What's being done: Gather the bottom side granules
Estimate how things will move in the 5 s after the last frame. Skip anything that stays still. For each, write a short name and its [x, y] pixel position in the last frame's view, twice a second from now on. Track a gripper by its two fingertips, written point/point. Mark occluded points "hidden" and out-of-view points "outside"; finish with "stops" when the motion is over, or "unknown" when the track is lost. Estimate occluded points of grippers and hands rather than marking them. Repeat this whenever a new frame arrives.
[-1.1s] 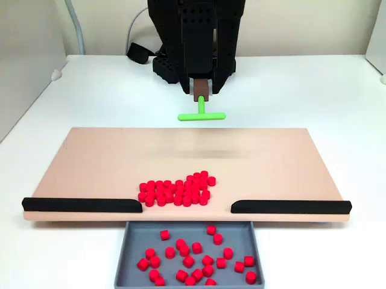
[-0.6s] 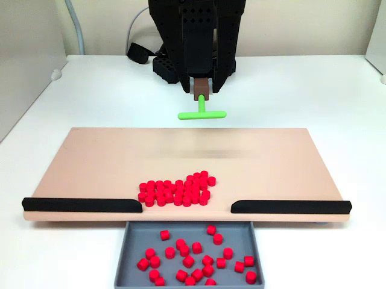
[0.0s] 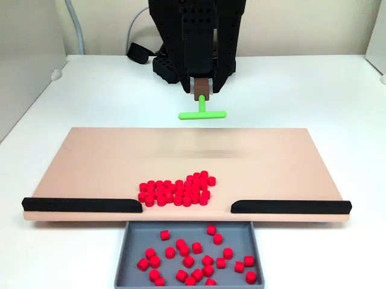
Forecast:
green T-shaped sweeper with brown handle: [202, 100] [202, 98] [201, 98] [203, 97] [205, 106] [207, 120] [208, 134] [208, 142] [206, 148] [201, 153] [198, 160]
black robot gripper: [188, 92]/[215, 92] [188, 90]/[215, 90] [188, 90]/[216, 90] [191, 89]/[218, 89] [193, 98]/[220, 98] [195, 111]/[221, 112] [196, 124]/[222, 125] [196, 133]/[221, 133] [193, 138]/[219, 138] [189, 144]/[215, 144] [186, 149]/[213, 150]

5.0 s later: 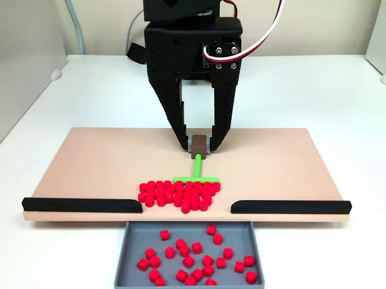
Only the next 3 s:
green T-shaped sweeper with brown handle: [198, 160] [205, 154] [209, 145] [201, 126] [194, 110] stops
black robot gripper: [186, 149]/[212, 151] [193, 142]/[220, 143] [198, 133]/[224, 134] [189, 116]/[215, 117] [182, 102]/[209, 102] stops

